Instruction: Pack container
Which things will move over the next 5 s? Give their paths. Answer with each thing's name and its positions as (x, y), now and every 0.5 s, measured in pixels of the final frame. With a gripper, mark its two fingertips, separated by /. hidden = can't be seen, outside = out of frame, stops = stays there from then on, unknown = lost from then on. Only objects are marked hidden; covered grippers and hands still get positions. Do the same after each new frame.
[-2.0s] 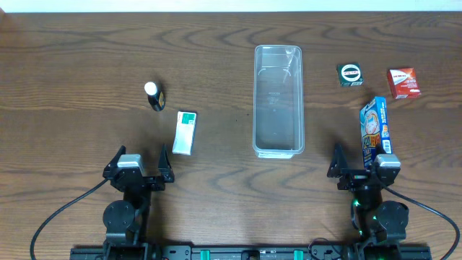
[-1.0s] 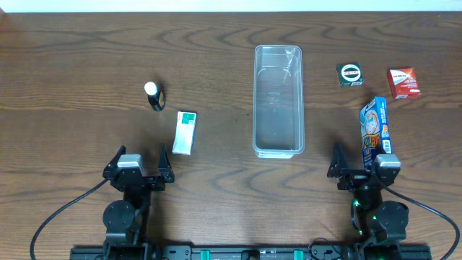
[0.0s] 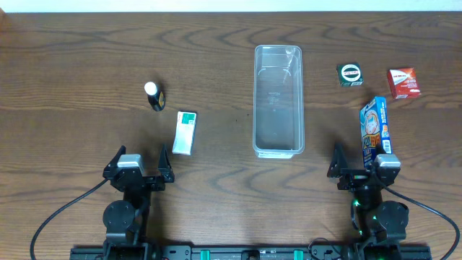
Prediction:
blue KoolFever box: (376, 132) (376, 132) (376, 132) (376, 132) (376, 132) (376, 132) (376, 132) (377, 133) (380, 134) (381, 123) (370, 88)
robot's right gripper: (338, 144)/(375, 145) (333, 143)/(367, 134) (368, 125)/(419, 124) (381, 111)/(429, 110) (381, 115)/(425, 112) (373, 124)/(411, 123) (364, 134)/(396, 134) (368, 134)/(389, 135) (373, 132)/(384, 133) (381, 121)/(384, 122) (369, 85)/(372, 86)

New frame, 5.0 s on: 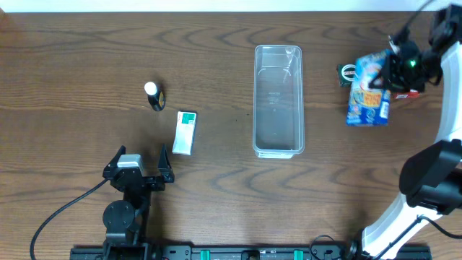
blue KoolFever box: (370, 88) (305, 60) (280, 71) (271, 78) (268, 82) (266, 85) stops
robot's right gripper: (369, 85)/(372, 86) (304, 59)/(308, 59) (280, 66)/(285, 66) (269, 74)/(275, 74) (267, 75)/(273, 75) (262, 76)/(274, 77) (266, 76)/(271, 76) (262, 73)/(262, 73) (270, 75)/(270, 75) (259, 71)/(259, 71) (264, 73)/(264, 73)

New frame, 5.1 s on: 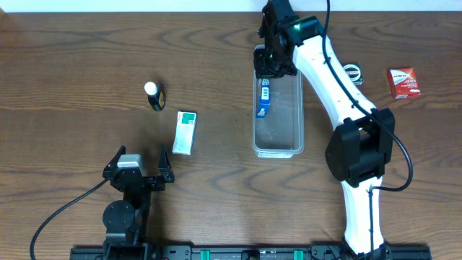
blue KoolFever box: (264, 88) (272, 89) (276, 90) stops
small red box: (404, 83) (404, 83) (404, 83) (404, 83) (404, 83) (404, 83) (404, 83) (403, 83) (402, 83) (402, 84) (394, 56)
robot's right gripper: (263, 74)/(263, 74) (268, 77)/(268, 77) (279, 80)/(281, 79) (301, 55)/(321, 55) (368, 57)/(405, 55) (412, 63)/(452, 62) (402, 74)/(438, 70) (391, 82)/(424, 79) (390, 85)/(414, 83) (391, 86)/(410, 85) (392, 55)/(414, 56)

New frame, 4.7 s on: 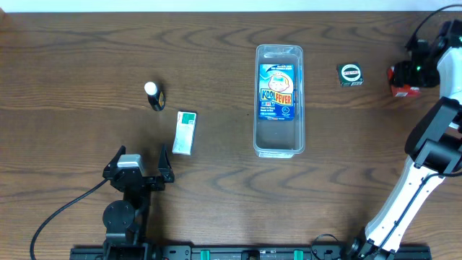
small red box: (404, 80) (388, 40) (326, 53) (287, 67) (283, 81) (280, 83) (277, 85) stops
robot's right gripper: (394, 79)/(414, 80) (370, 41)/(392, 40) (294, 50)/(317, 48) (272, 71)/(295, 71) (271, 81)/(292, 83) (269, 82)/(291, 84) (265, 82)/(286, 84) (264, 83)/(288, 85) (265, 67)/(291, 67) (355, 41)/(391, 38) (344, 68)/(376, 62)

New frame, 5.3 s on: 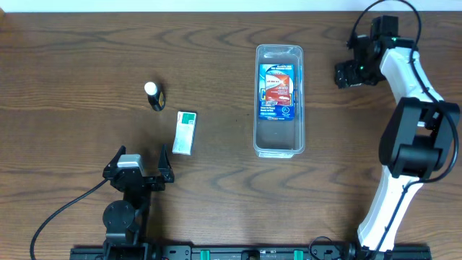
small dark green box with white circle: (350, 74) (350, 74) (350, 74) (350, 74) (349, 71) (346, 63) (343, 54) (290, 64) (286, 70) (281, 77) (280, 81)
robot's right gripper: (336, 81)/(365, 76) (337, 79)/(362, 75) (337, 76)/(362, 72) (337, 79)/(361, 75) (340, 77)/(358, 74) (340, 79)/(358, 76) (339, 55)/(359, 54) (283, 68)/(304, 65) (270, 76)/(291, 75) (270, 82)/(292, 81) (270, 80)/(293, 80)

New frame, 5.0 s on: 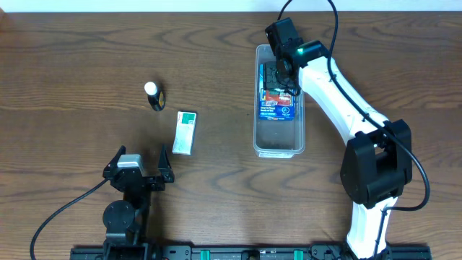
robot's left gripper: (125, 148)/(163, 146) (125, 148)/(163, 146) (125, 148)/(163, 146) (125, 148)/(163, 146) (125, 148)/(163, 146) (137, 146)/(172, 147) (168, 151)/(197, 164) (142, 154)/(180, 156) (155, 147)/(191, 148) (161, 137)/(196, 138) (165, 131)/(199, 132)
robot's right gripper: (270, 80)/(293, 80) (267, 78)/(291, 77) (321, 46)/(359, 53) (384, 67)/(421, 84) (395, 73)/(432, 92) stops

